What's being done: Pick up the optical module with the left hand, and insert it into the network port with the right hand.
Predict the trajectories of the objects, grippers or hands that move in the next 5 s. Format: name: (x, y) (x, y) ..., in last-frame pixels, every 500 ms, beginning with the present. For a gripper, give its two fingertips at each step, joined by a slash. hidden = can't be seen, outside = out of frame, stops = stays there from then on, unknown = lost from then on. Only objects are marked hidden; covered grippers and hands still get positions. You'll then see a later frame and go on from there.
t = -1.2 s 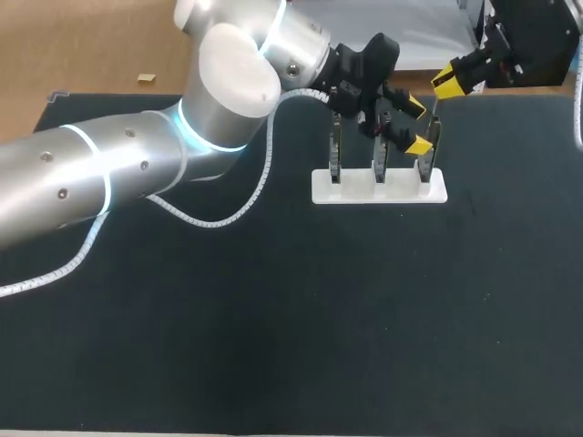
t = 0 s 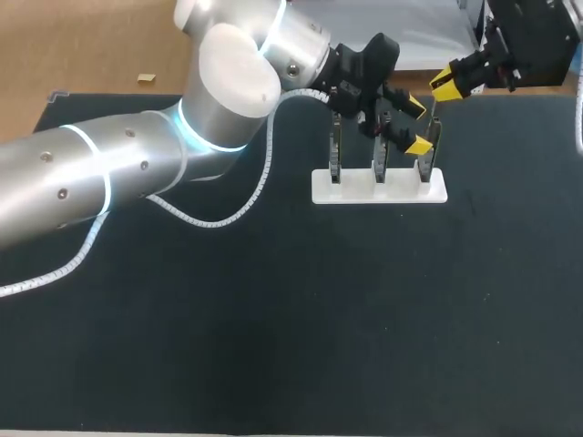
robot's right gripper: (435, 96)/(433, 90) (435, 96)/(434, 90) (437, 94)/(435, 88) (436, 98)/(435, 92) (436, 96)/(435, 91) (436, 98)/(435, 92) (436, 101)/(435, 95) (435, 106)/(434, 101) (435, 107)/(432, 90) (453, 99)/(445, 71) (439, 96)/(438, 91)

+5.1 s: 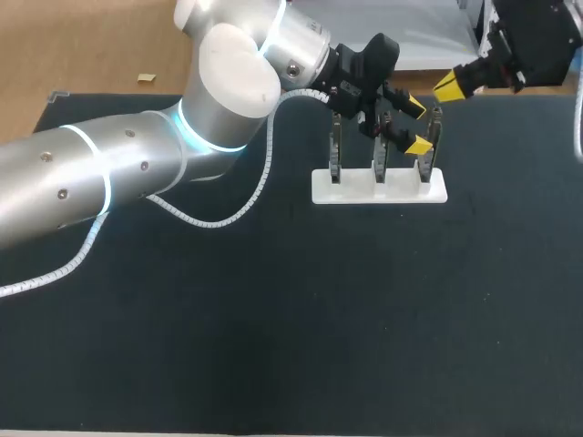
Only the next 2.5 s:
robot's right gripper: (437, 97)/(437, 96) (433, 103)/(433, 103) (432, 107)/(432, 107) (433, 109)/(433, 109) (431, 107)/(431, 107) (436, 89)/(436, 89)

